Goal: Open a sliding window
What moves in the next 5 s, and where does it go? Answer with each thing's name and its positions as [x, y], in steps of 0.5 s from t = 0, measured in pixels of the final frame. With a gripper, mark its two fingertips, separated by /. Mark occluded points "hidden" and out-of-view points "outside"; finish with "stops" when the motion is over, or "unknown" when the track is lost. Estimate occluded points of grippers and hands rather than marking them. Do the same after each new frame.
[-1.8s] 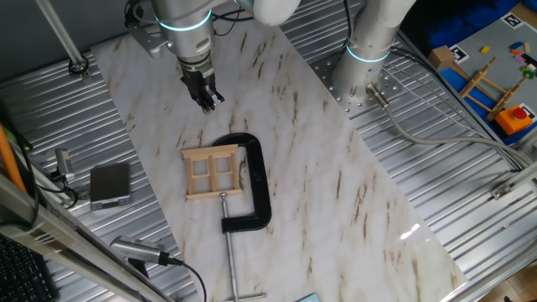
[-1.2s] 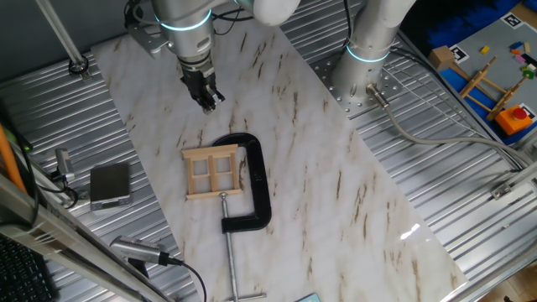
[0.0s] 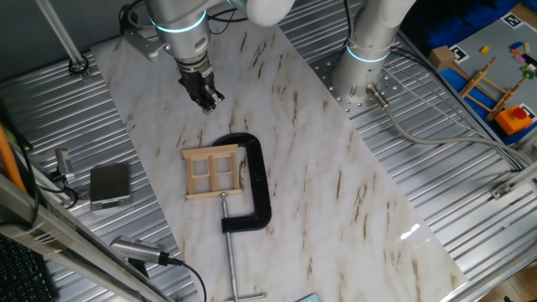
gripper: [208, 112]/[208, 112] [207, 112]/[207, 112] [207, 112]/[207, 112] [207, 112]/[207, 112] [205, 117]/[205, 117] [198, 136]/[198, 136] [197, 154]/[197, 154] [197, 163]/[197, 163] [196, 166]/[196, 166] stops

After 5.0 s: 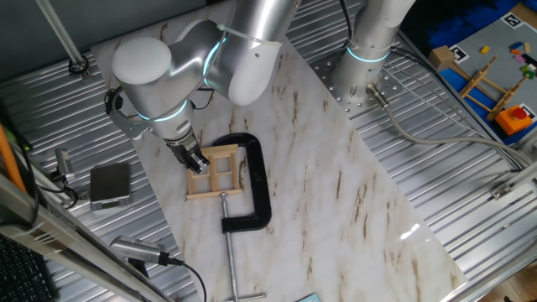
gripper: [196, 170]/[196, 170] [196, 170]/[196, 170] [196, 170]/[196, 170] [196, 170]/[196, 170] [197, 170]/[197, 170] [201, 170]/[201, 170] [205, 172]/[202, 169] [205, 174]/[202, 169] [205, 176]/[201, 170] [205, 182]/[200, 172] [205, 183]/[200, 173]

